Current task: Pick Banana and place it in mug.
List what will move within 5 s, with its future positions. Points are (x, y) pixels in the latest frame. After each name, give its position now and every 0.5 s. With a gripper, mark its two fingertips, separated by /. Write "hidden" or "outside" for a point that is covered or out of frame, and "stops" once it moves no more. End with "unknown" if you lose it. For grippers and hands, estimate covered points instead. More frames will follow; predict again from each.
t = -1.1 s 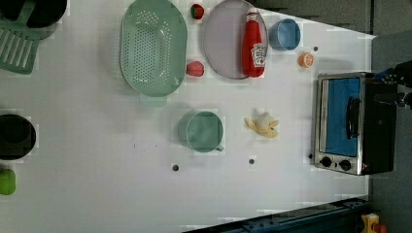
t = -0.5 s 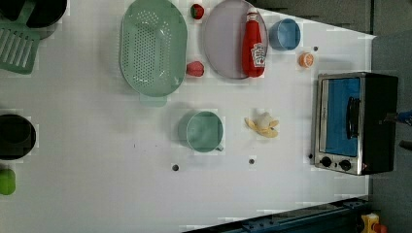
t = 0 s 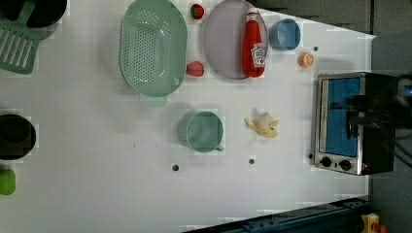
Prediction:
peeled toy banana: (263, 126) (263, 126) (263, 126) (267, 125) (300, 122) (333, 119) (361, 117) (312, 133) (252, 143) (216, 136) (200, 135)
robot gripper: (331, 106)/(350, 121) (293, 114)/(303, 122) (262, 122)/(267, 124) (257, 126)/(263, 129) (291, 121)/(297, 124) (326, 115)/(330, 119) (353, 112)/(357, 115) (304, 127)/(307, 131) (244, 136)/(247, 139) (215, 133)/(219, 135) (208, 129)/(212, 133)

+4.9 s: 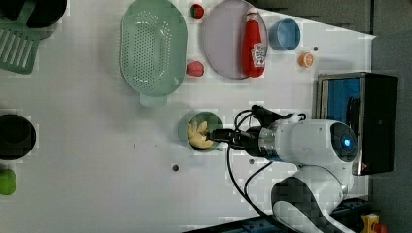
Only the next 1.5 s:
robot gripper: (207, 134)/(210, 137) (218, 115)/(223, 119) (321, 102)/(343, 124) (395, 107)/(408, 136)

